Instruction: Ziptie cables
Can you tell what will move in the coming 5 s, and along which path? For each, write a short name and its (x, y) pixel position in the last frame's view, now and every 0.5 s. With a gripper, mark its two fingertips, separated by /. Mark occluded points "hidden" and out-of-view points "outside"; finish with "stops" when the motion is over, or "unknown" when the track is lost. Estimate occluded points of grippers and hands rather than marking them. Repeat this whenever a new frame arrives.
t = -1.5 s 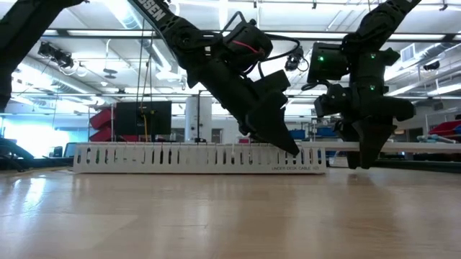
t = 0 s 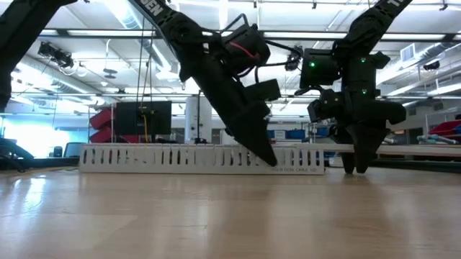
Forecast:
white slotted cable duct: (202, 159) (205, 157) (208, 155) (212, 153) (218, 157) stops
yellow cable: (48, 170) (50, 168) (53, 166) (56, 165) (66, 168) stops
robot's left gripper: (271, 160)/(277, 164) (240, 166)/(242, 172) (244, 165)/(249, 169) (255, 159)/(262, 162) (262, 157)/(269, 160) (265, 156)/(272, 159) (253, 162)/(258, 166) (266, 155)/(273, 158) (276, 148)/(285, 150) (280, 149)/(290, 152) (281, 149)/(290, 152)

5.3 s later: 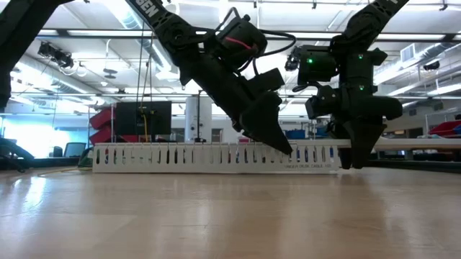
robot's left gripper: (281, 149)/(290, 152) (284, 147)/(293, 149) (286, 145)/(294, 147) (285, 146)/(293, 148) (284, 144)/(292, 147) (277, 144)/(285, 147) (267, 147)/(271, 151) (253, 155)/(257, 160) (263, 149)/(269, 153) (267, 145)/(273, 149) (270, 142)/(277, 145)

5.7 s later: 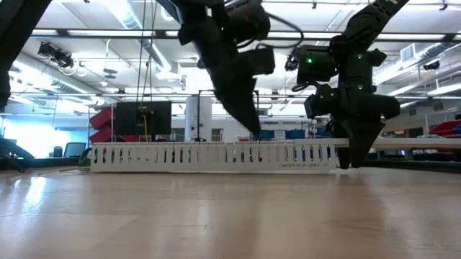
white slotted cable duct: (213, 157) (213, 157) (213, 157) (213, 157) (213, 157) (215, 155) (220, 152) (220, 154) (220, 155) (222, 156) (225, 156)
robot's left gripper: (259, 132)/(262, 130) (264, 138)/(267, 137) (266, 151)/(269, 152) (274, 155)/(279, 158) (276, 154)/(281, 156) (279, 152)/(283, 154) (284, 149)/(290, 150) (282, 150)/(288, 149) (255, 152)/(256, 151) (253, 161)/(255, 163) (264, 156)/(267, 156)

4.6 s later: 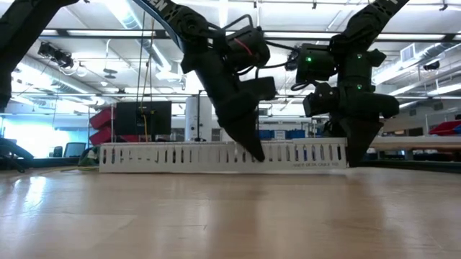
white slotted cable duct: (223, 156) (225, 156) (226, 156) (226, 156) (223, 155) (223, 155) (221, 155) (220, 155) (217, 154) (214, 156) (210, 159)
yellow cable: (73, 169) (75, 169) (75, 169) (75, 169) (70, 168) (70, 168) (69, 168) (68, 168) (65, 168) (59, 169) (52, 169)
robot's left gripper: (258, 159)/(260, 160) (265, 156)/(268, 156) (267, 154)/(270, 155) (267, 154)/(270, 154) (269, 155)/(271, 153) (273, 153)/(277, 151) (278, 154)/(282, 153) (278, 154)/(282, 153) (279, 153)/(284, 152) (279, 152)/(285, 152) (270, 158)/(275, 159)
robot's right gripper: (351, 165)/(341, 168) (351, 165)/(341, 168) (350, 165)/(340, 168) (351, 165)/(341, 168) (352, 165)/(341, 168) (351, 165)/(341, 168) (349, 165)/(339, 168) (348, 163)/(338, 167) (345, 161)/(333, 166) (348, 163)/(336, 167) (374, 167)/(356, 170)

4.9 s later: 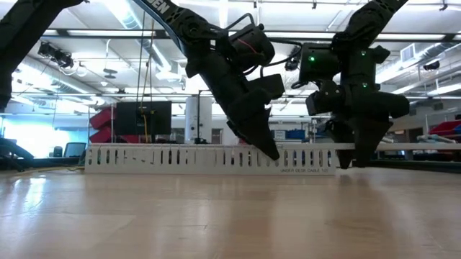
white slotted cable duct: (210, 159) (210, 159) (210, 159) (210, 153) (210, 147) (210, 144) (206, 151) (203, 159) stops
yellow cable: (52, 169) (52, 169) (52, 169) (46, 167) (40, 165) (35, 165) (37, 168) (40, 170) stops
robot's left gripper: (272, 157)/(277, 157) (270, 159)/(274, 159) (271, 158)/(275, 158) (277, 155)/(282, 154) (282, 151)/(288, 150) (280, 138)/(284, 136) (272, 139)/(276, 138) (238, 142)/(237, 138) (207, 132)/(207, 125) (182, 155)/(182, 153) (182, 163)/(177, 167)
robot's right gripper: (365, 167)/(348, 170) (374, 168)/(359, 170) (364, 168)/(351, 170) (359, 167)/(346, 169) (353, 165)/(339, 168) (355, 165)/(341, 168) (355, 165)/(342, 168) (356, 166)/(343, 169) (356, 166)/(343, 169) (352, 168)/(340, 168) (347, 167)/(336, 167)

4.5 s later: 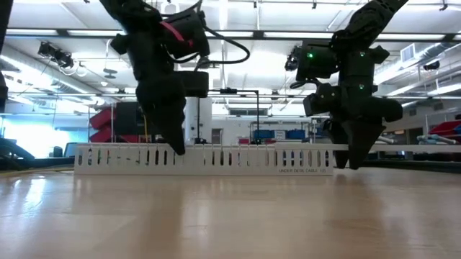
white slotted cable duct: (203, 159) (206, 158) (210, 157) (212, 157) (213, 156) (219, 154) (221, 154) (216, 158) (215, 158) (213, 158) (210, 159)
yellow cable: (40, 170) (42, 170) (43, 169) (44, 169) (46, 168) (50, 166) (51, 166) (47, 170) (45, 170) (41, 170) (40, 170)
robot's left gripper: (182, 155)/(182, 153) (182, 163)/(177, 167) (183, 163)/(179, 166) (192, 161)/(189, 163) (192, 161)/(188, 163) (199, 158)/(196, 159) (209, 153)/(205, 153) (236, 172)/(239, 173) (246, 170)/(250, 171) (248, 169)/(251, 169) (239, 174)/(242, 175)
robot's right gripper: (352, 168)/(340, 168) (347, 167)/(336, 167) (349, 167)/(338, 168) (371, 170)/(357, 170) (366, 169)/(353, 170) (358, 168)/(345, 169) (357, 167)/(344, 169) (354, 167)/(342, 168) (353, 166)/(341, 168) (353, 166)/(339, 168) (366, 170)/(348, 169)

